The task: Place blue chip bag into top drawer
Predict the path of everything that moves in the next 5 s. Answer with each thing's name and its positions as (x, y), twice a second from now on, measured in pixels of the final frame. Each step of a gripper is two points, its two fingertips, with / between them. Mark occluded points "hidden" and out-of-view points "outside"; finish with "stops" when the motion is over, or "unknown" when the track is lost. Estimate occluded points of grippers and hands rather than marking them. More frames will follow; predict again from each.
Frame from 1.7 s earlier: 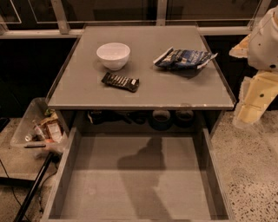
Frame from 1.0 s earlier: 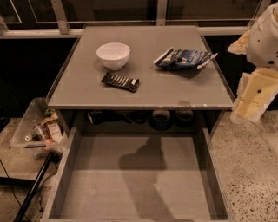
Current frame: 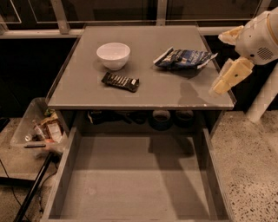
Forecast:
blue chip bag: (184, 59) (184, 59) (184, 59) (184, 59) (184, 59) (184, 59) (184, 59) (183, 59) (183, 57) (182, 55) (179, 55)
robot gripper with yellow fingers: (212, 94)/(218, 37) (199, 91)/(206, 35) (186, 89)/(193, 33) (174, 86)/(183, 34) (172, 85)/(183, 35) (178, 81)/(190, 32) (187, 78)/(199, 29) (185, 70)/(194, 39) (187, 61)/(191, 48) (187, 56)/(189, 51) (184, 54)/(185, 49)

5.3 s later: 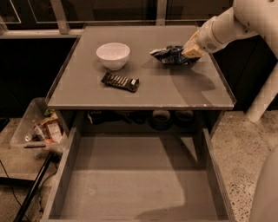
blue chip bag: (178, 55) (192, 54) (212, 59) (226, 72) (229, 88) (225, 98) (215, 121) (199, 150) (183, 163) (174, 166) (172, 170)
robot gripper with yellow fingers: (182, 53)/(183, 48) (198, 46)/(200, 40) (219, 47)/(221, 41) (235, 59)/(238, 53) (240, 75)/(243, 68) (237, 85)/(240, 78) (229, 111)/(232, 102) (215, 144)/(217, 136) (194, 159)/(195, 152) (181, 161)/(183, 155) (177, 164)/(179, 159)

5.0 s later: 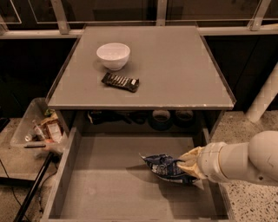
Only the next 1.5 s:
blue chip bag: (172, 170) (171, 172) (171, 171) (170, 175)
robot gripper with yellow fingers: (177, 164)/(179, 159) (176, 169)/(178, 163) (176, 168)/(178, 163) (174, 177)/(181, 156)

